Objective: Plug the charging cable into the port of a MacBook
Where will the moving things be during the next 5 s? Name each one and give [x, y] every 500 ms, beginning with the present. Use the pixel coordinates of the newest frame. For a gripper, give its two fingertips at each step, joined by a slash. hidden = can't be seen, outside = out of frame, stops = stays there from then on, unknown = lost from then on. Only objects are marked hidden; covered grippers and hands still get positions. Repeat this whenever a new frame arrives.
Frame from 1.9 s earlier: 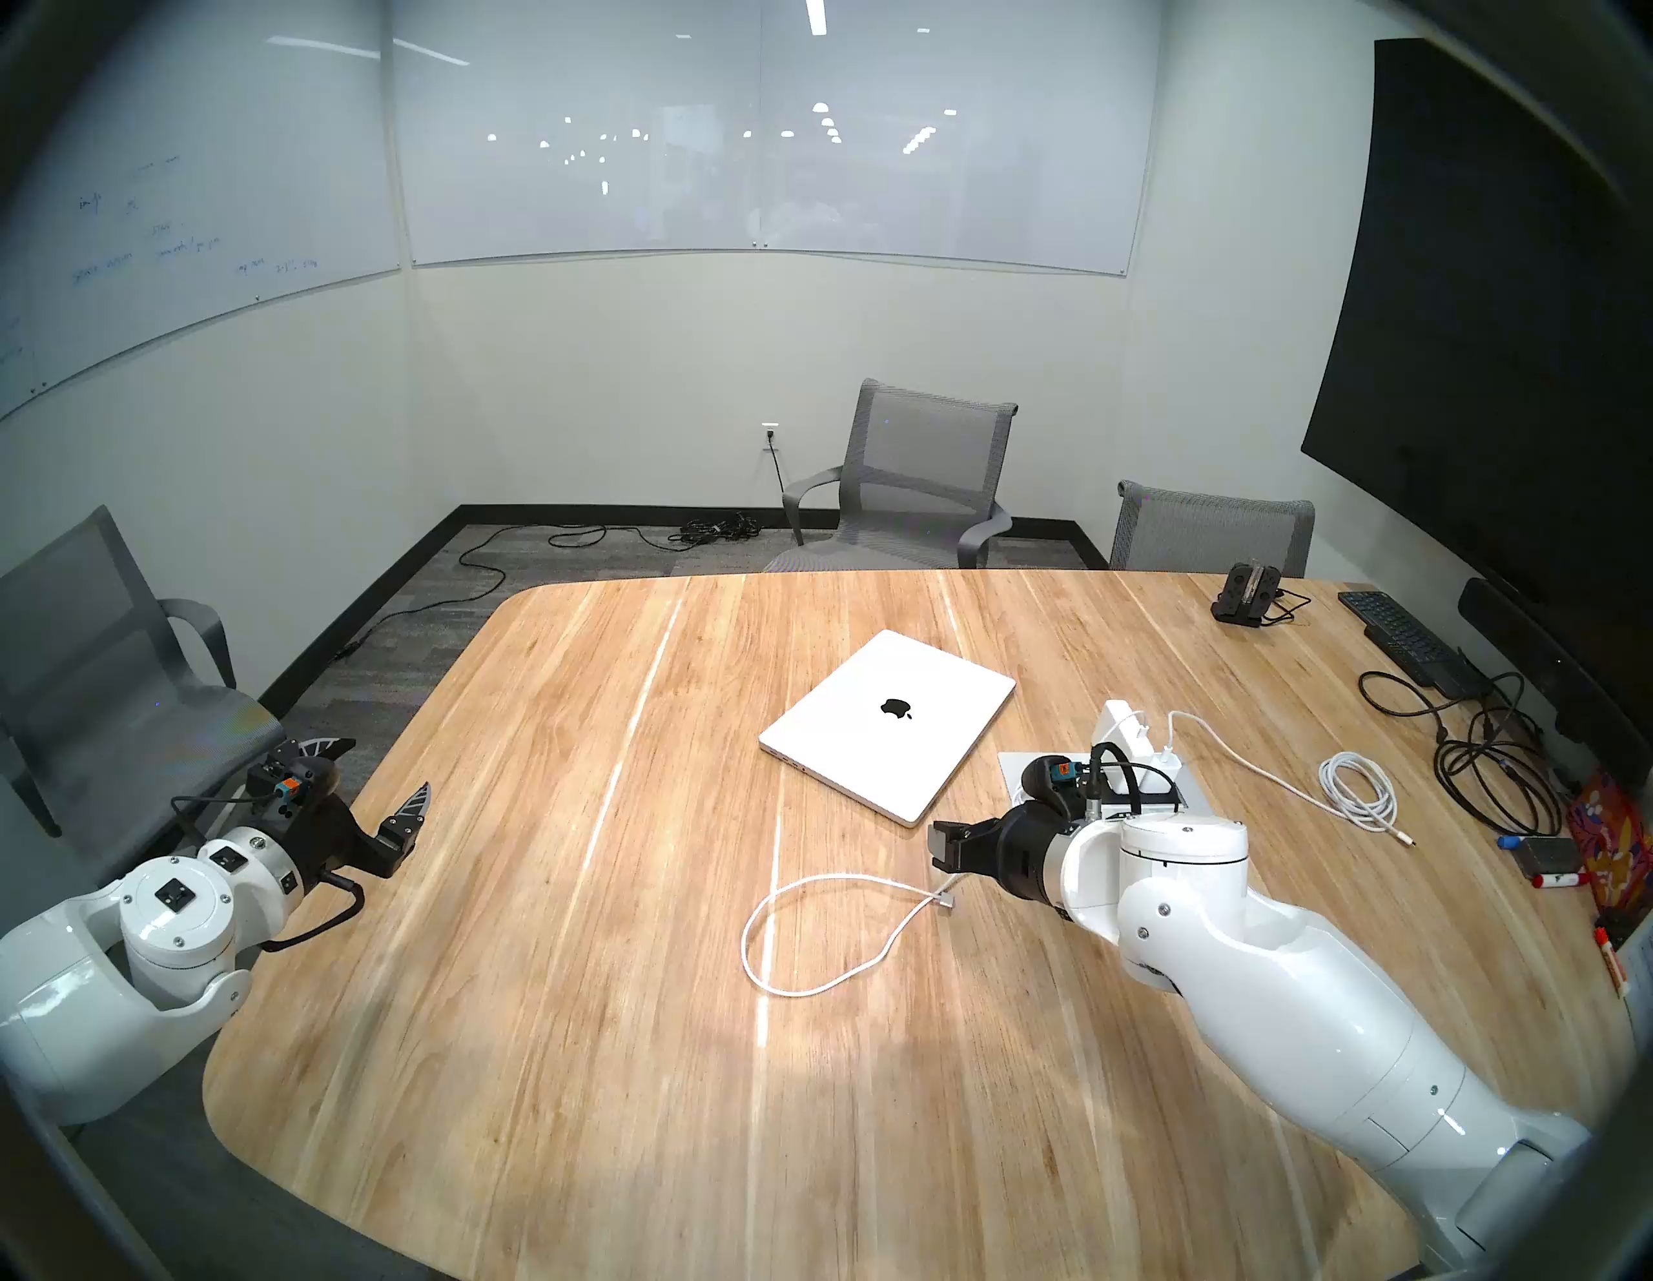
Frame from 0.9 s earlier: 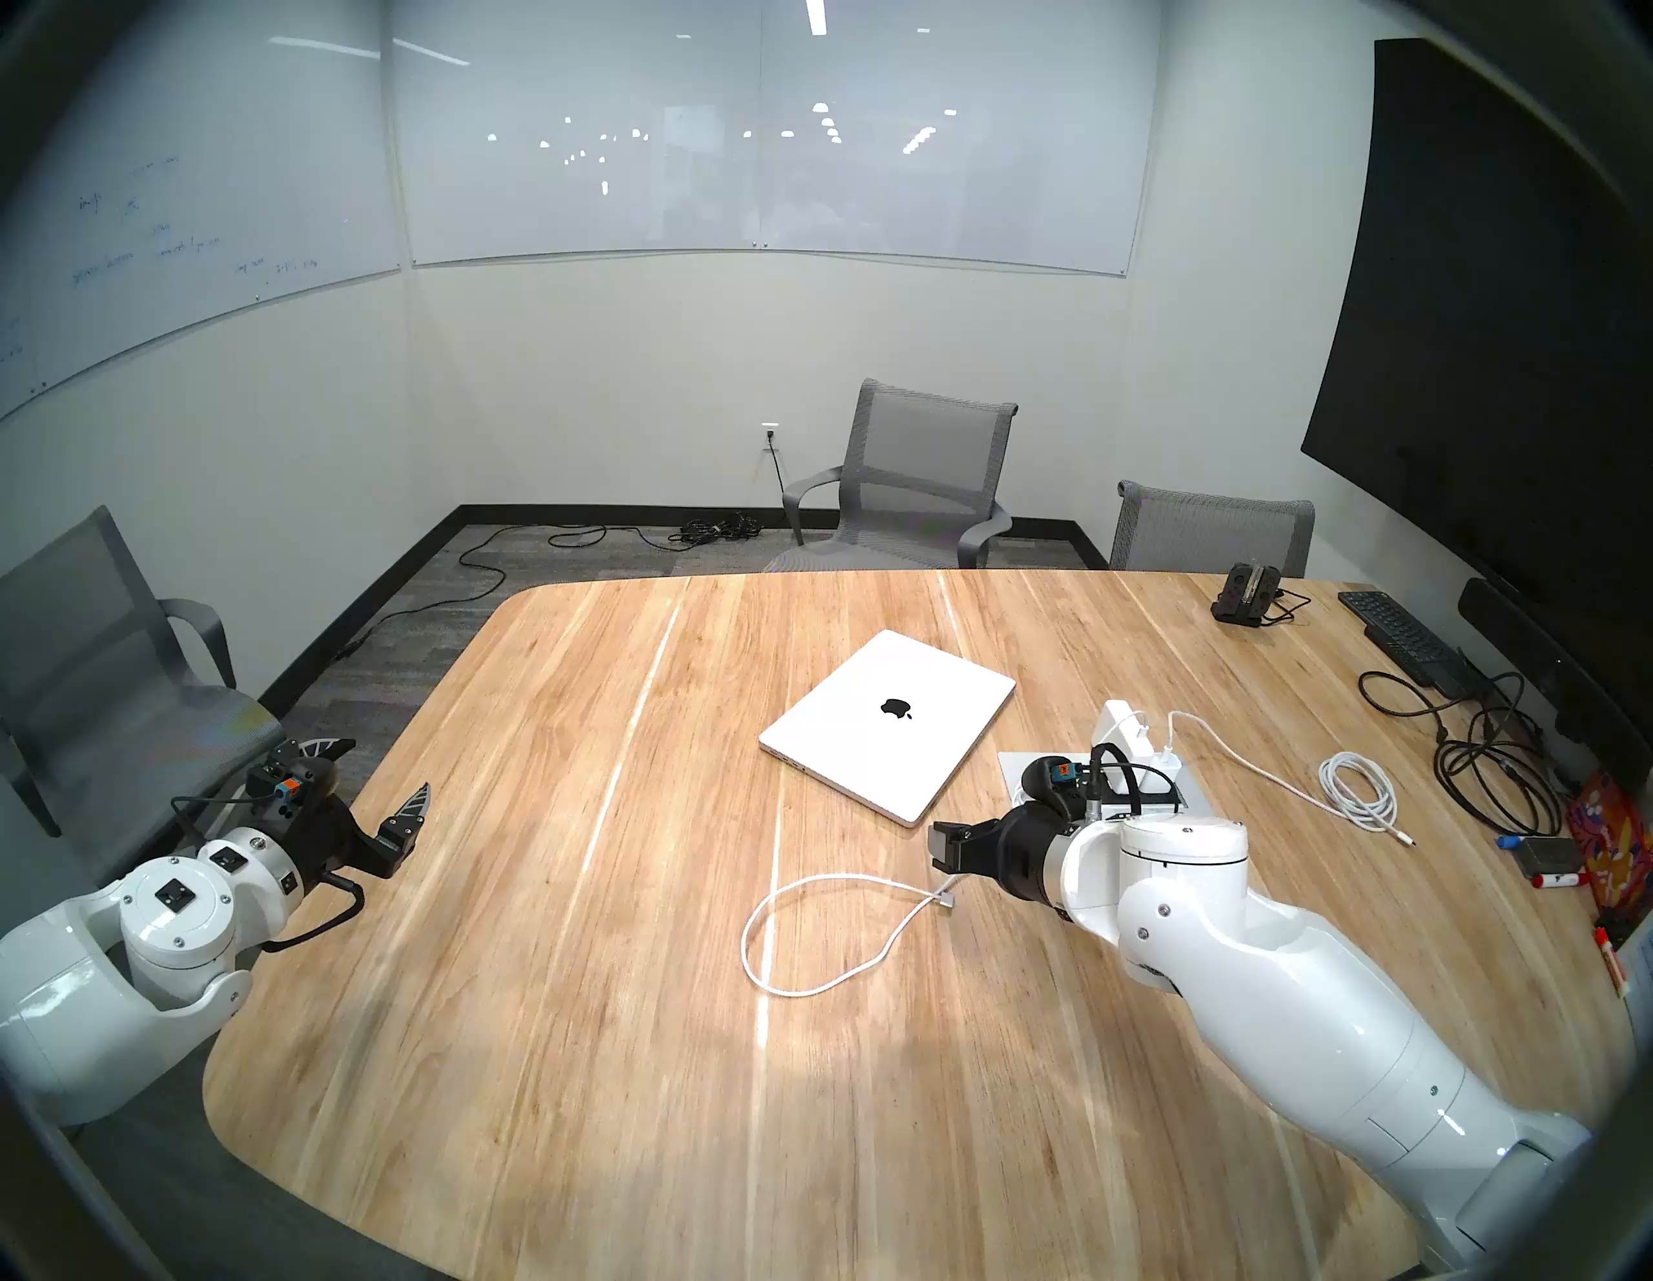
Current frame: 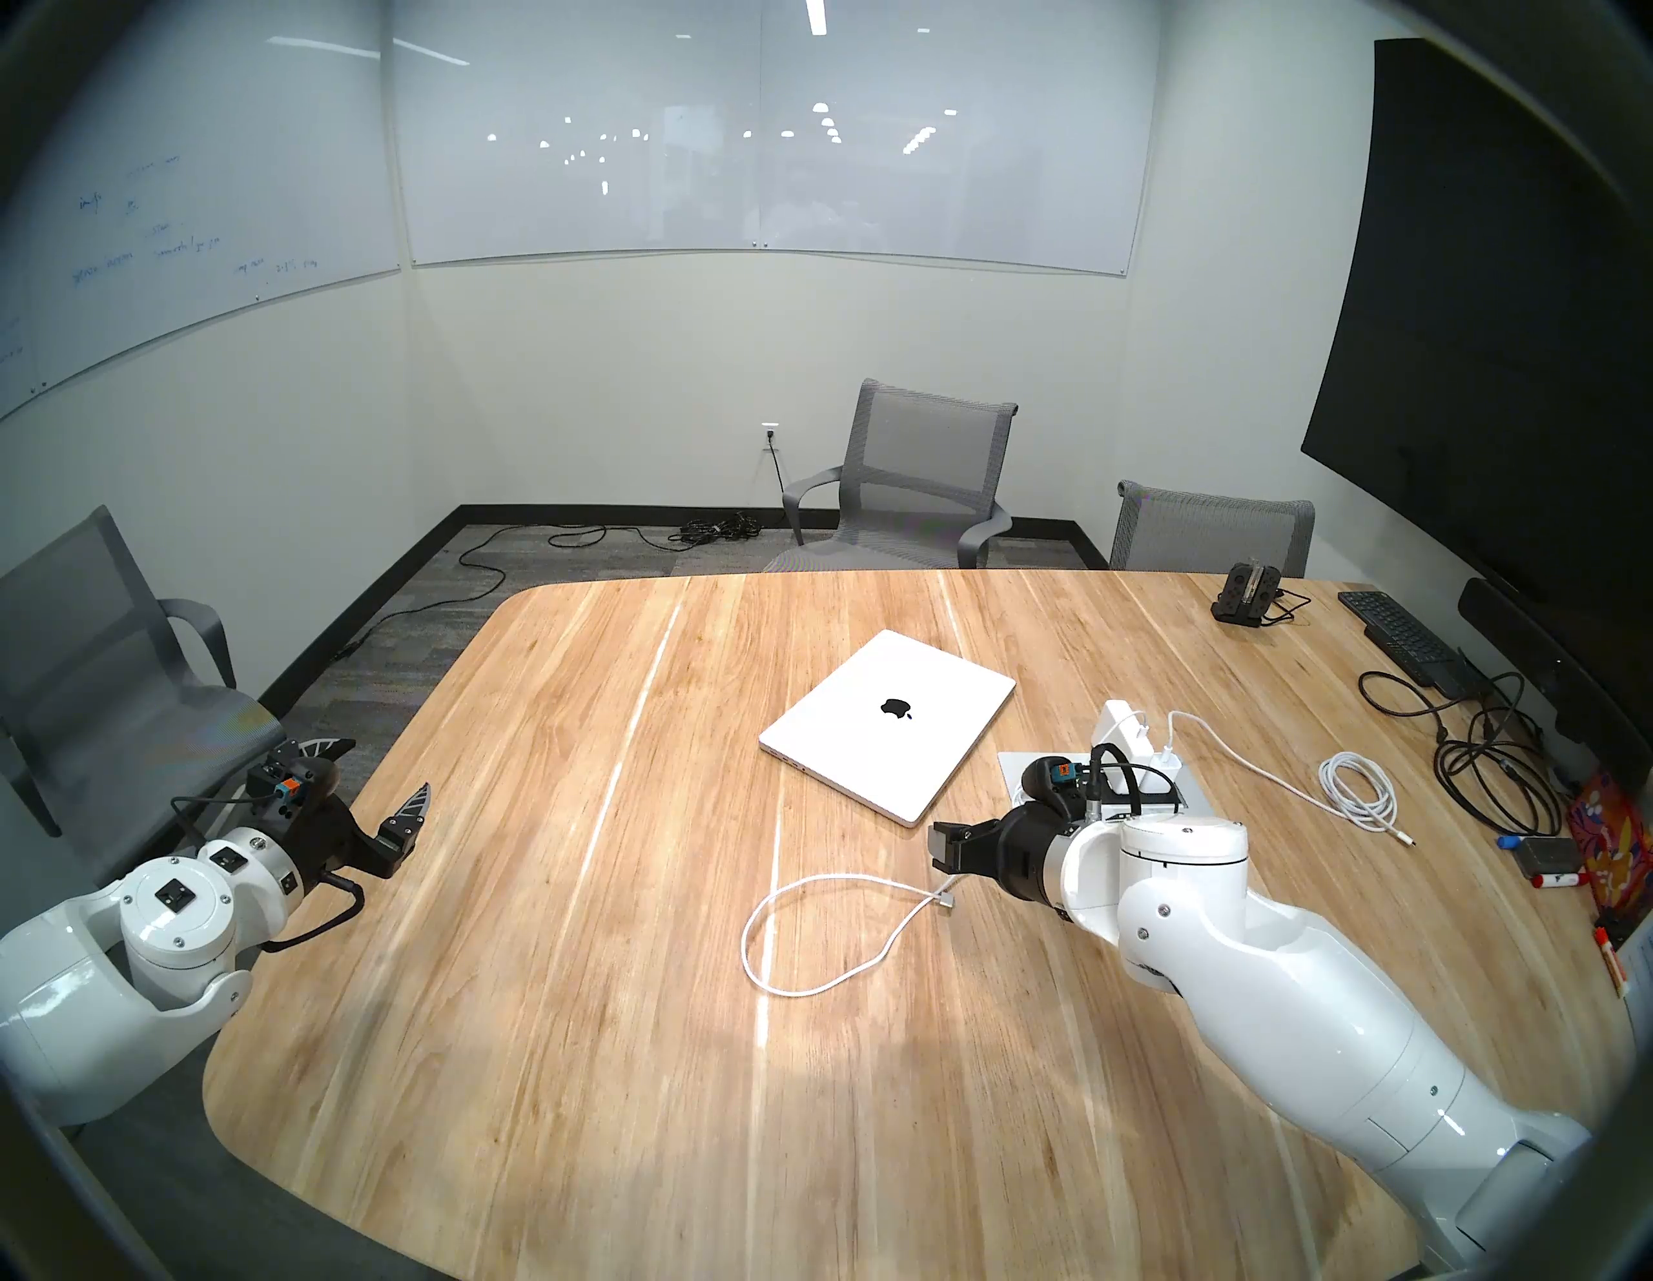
robot's left gripper: [356, 742]/[427, 782] [359, 741]/[430, 780] [397, 732]/[464, 775] [481, 731]/[538, 786] [540, 736]/[585, 802] [586, 756]/[624, 824] [619, 763]/[656, 831] [632, 759]/[667, 825] [671, 775]/[705, 839] [747, 811]/[779, 880] [780, 840]/[811, 903]

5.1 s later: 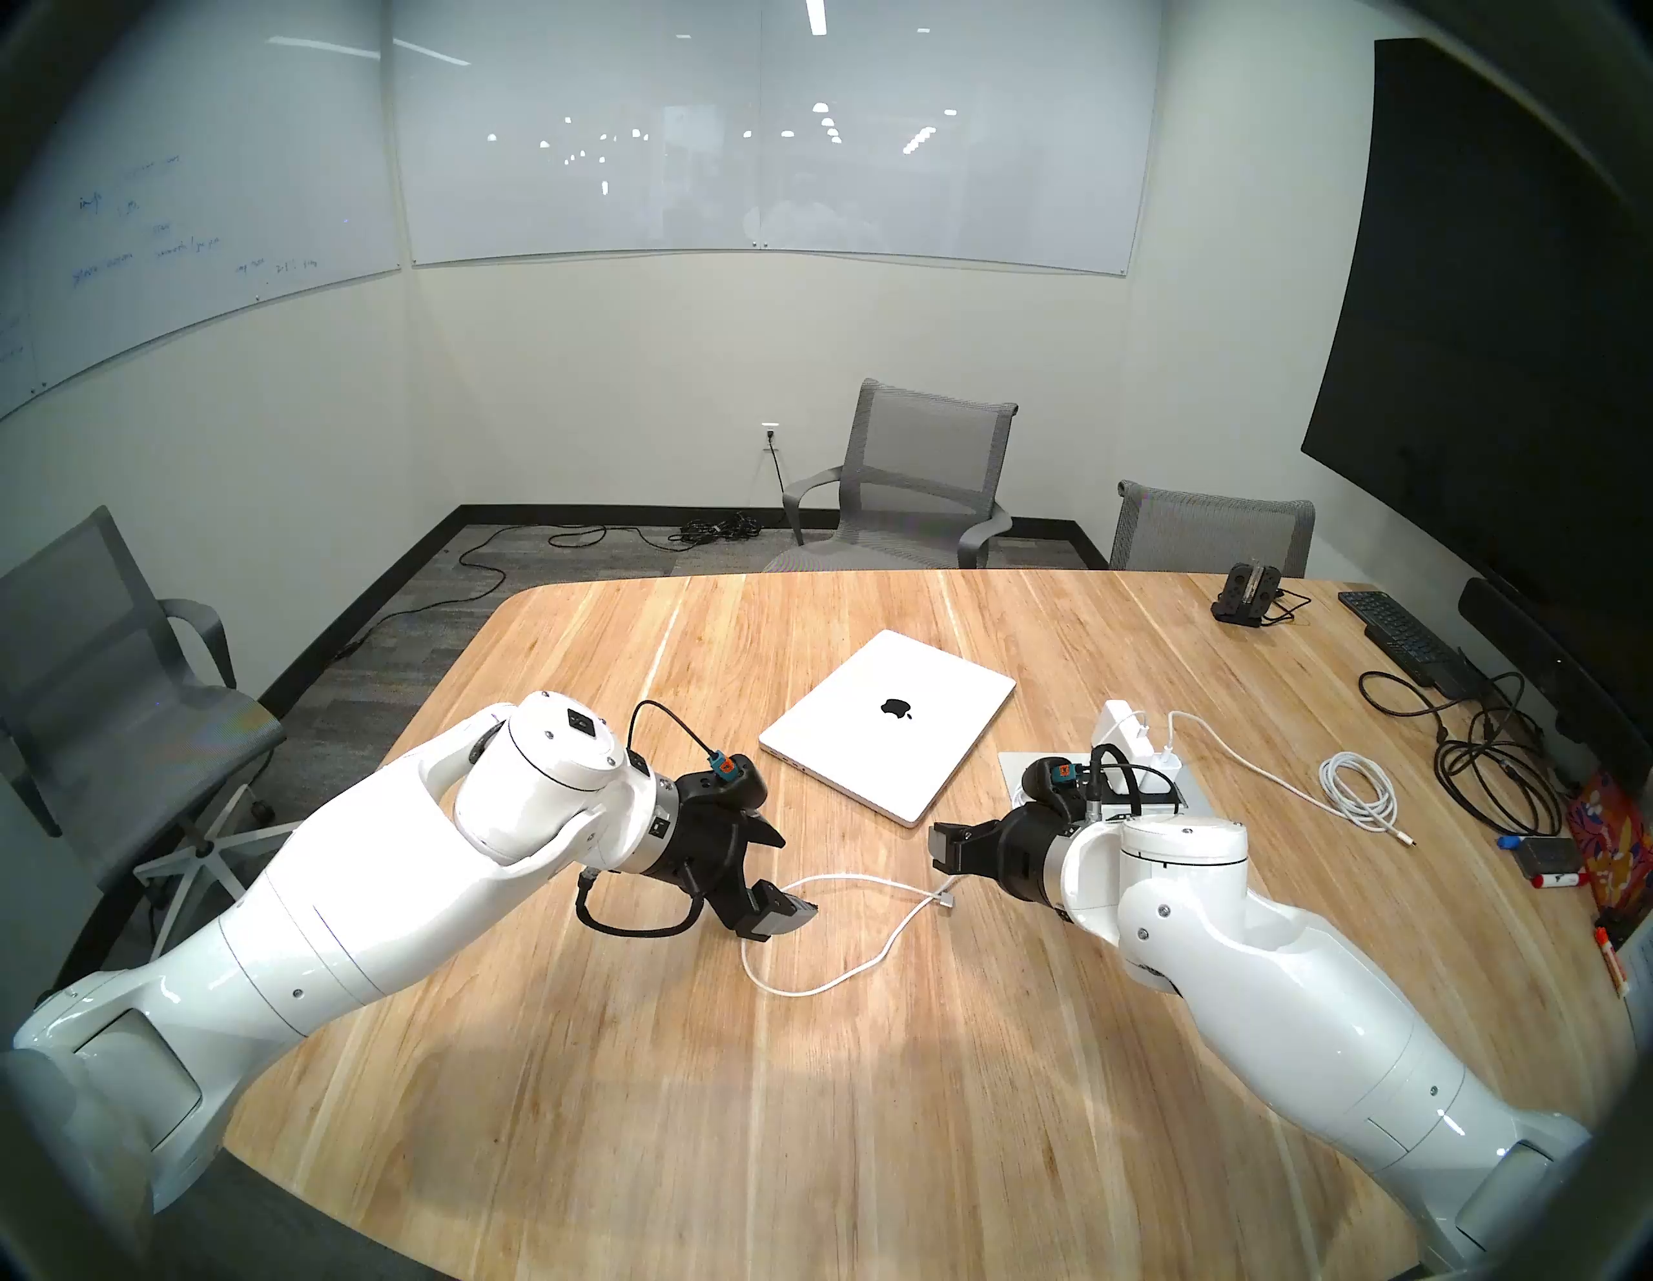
robot's left gripper: [785, 843]/[816, 906] [798, 856]/[829, 917] [798, 861]/[829, 923] [804, 855]/[835, 917] [812, 850]/[844, 911] [835, 847]/[865, 904] [839, 847]/[871, 907] [830, 847]/[862, 906] [818, 847]/[849, 904] [830, 862]/[844, 887] [828, 870]/[836, 886]

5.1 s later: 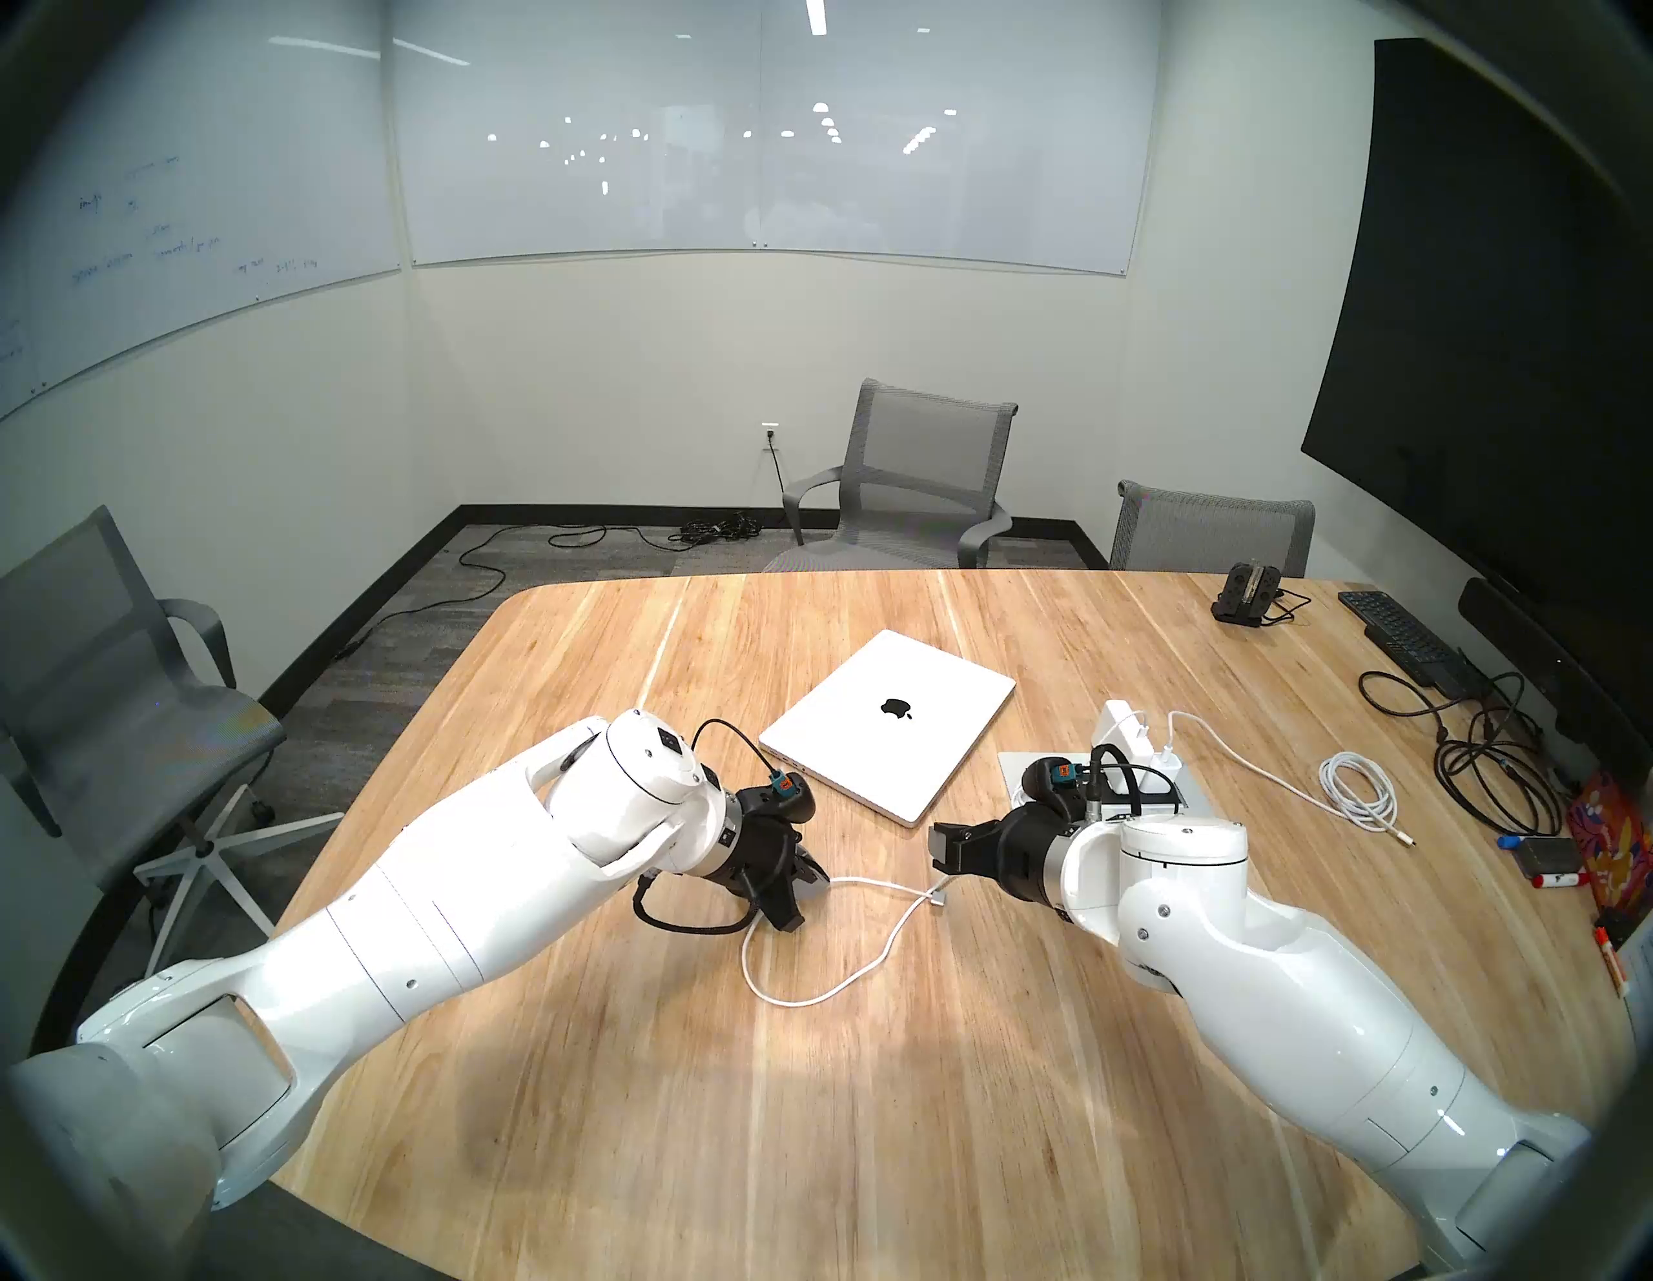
white charging cable: [845, 932] [845, 935] [842, 927] [829, 920] [816, 912] [803, 907] [788, 907] [780, 901] [777, 895] stops
robot's left gripper: [827, 874]/[831, 884] [824, 881]/[826, 884] [824, 867]/[825, 869] [808, 841]/[810, 843] [782, 835]/[784, 837] [741, 829]/[743, 831] [705, 834]/[707, 835] [694, 830]/[696, 831] [686, 820]/[688, 821] [680, 814]/[682, 815] [672, 816]/[674, 817]

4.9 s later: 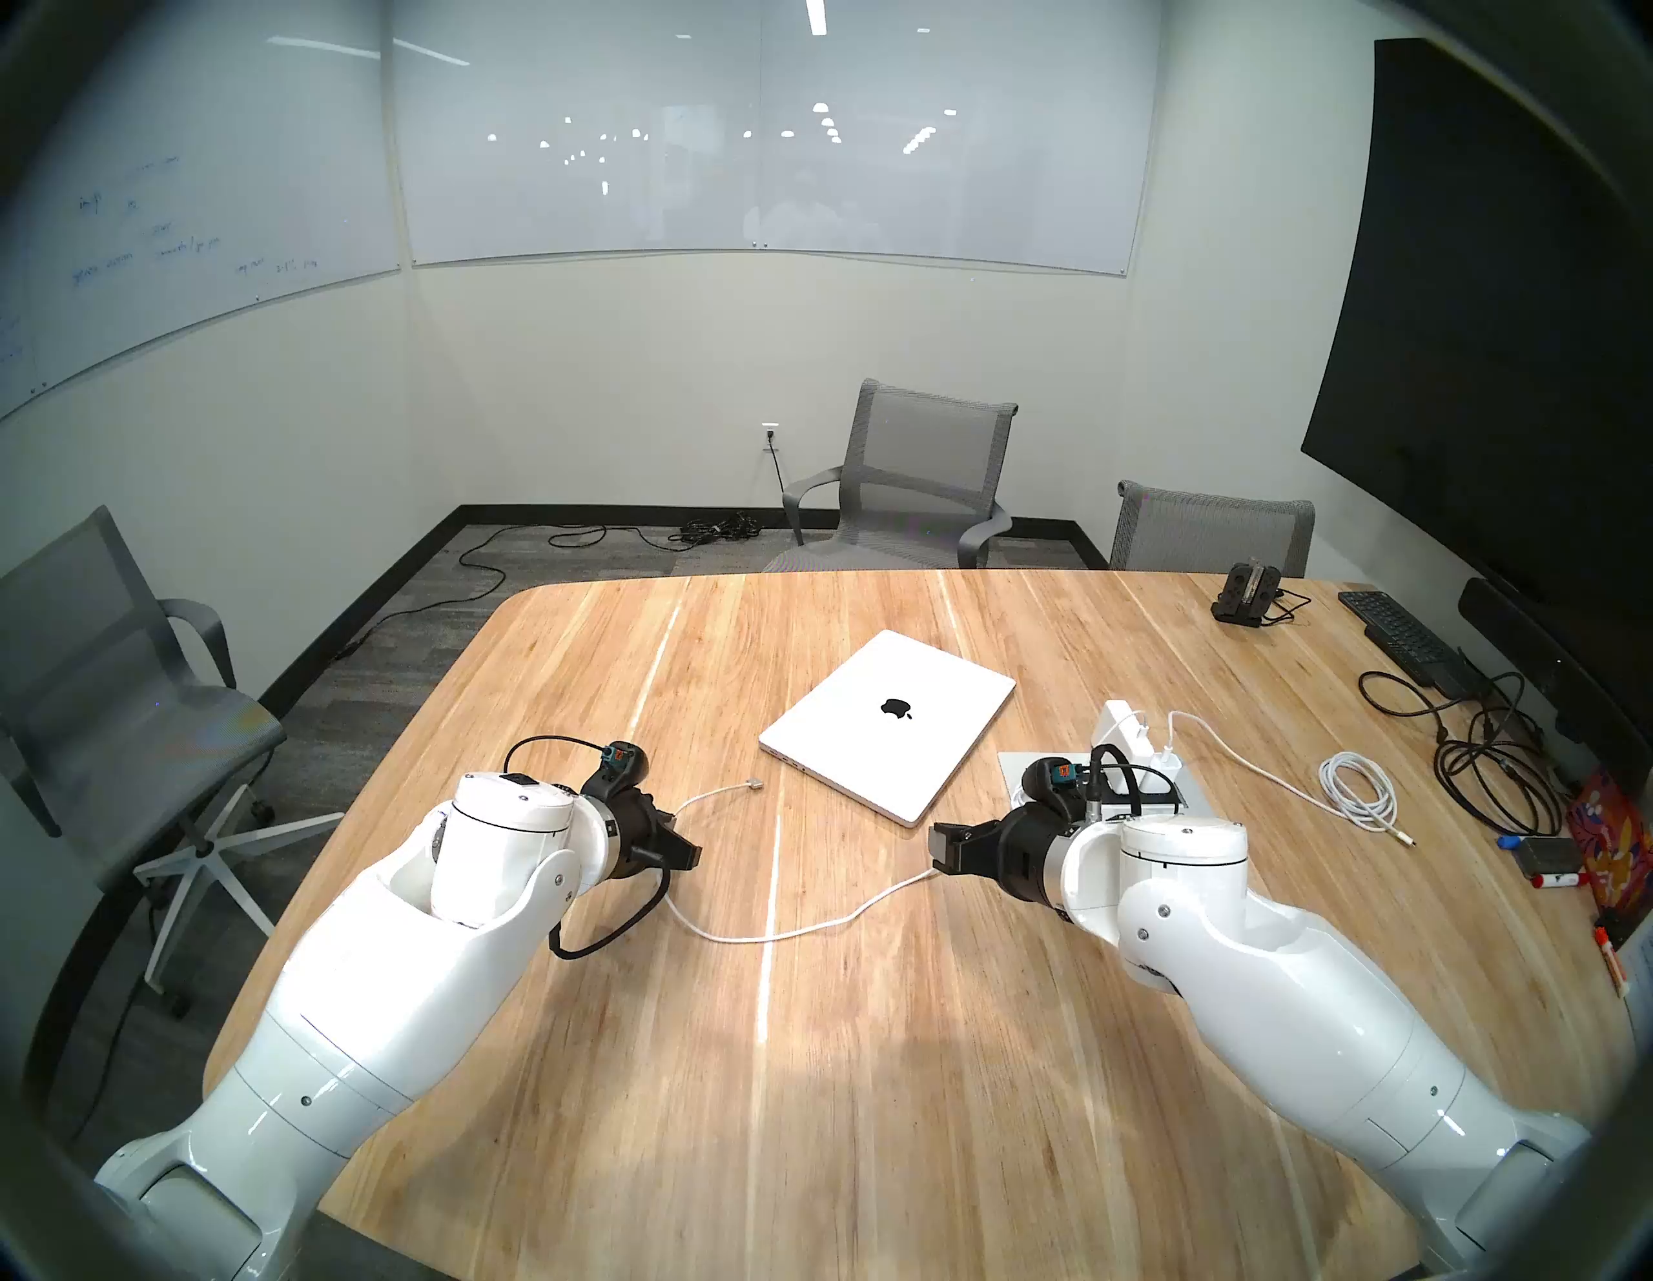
robot's left gripper: [673, 815]/[675, 816] [655, 812]/[697, 826] [653, 804]/[717, 826] [661, 780]/[723, 809] [671, 753]/[729, 785] [686, 764]/[739, 796] [691, 761]/[741, 790] [695, 774]/[744, 805] stops

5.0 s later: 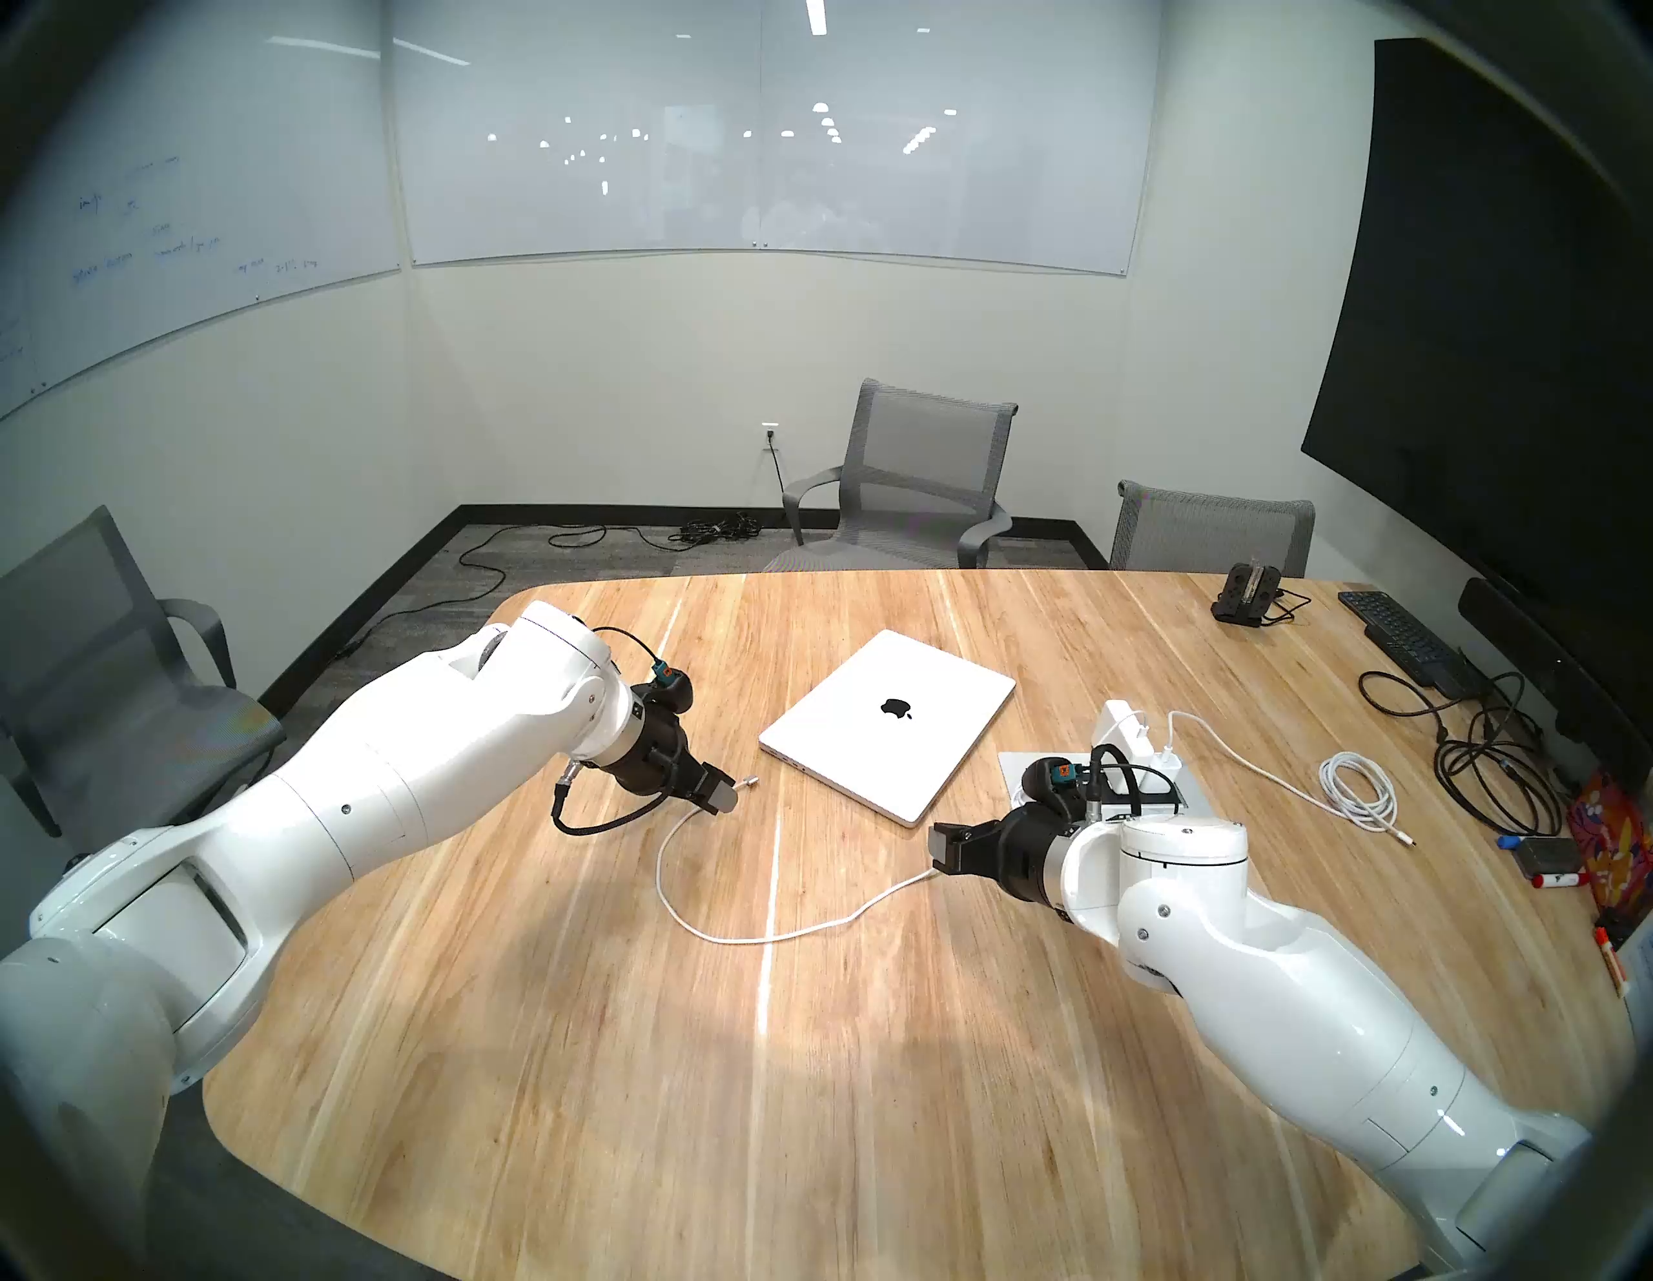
robot's left gripper: [684, 775]/[734, 801] [679, 782]/[728, 809] [681, 780]/[722, 805] [688, 781]/[729, 807] [697, 789]/[729, 809] [698, 791]/[720, 804] [703, 788]/[712, 793] [713, 793]/[715, 794] stops

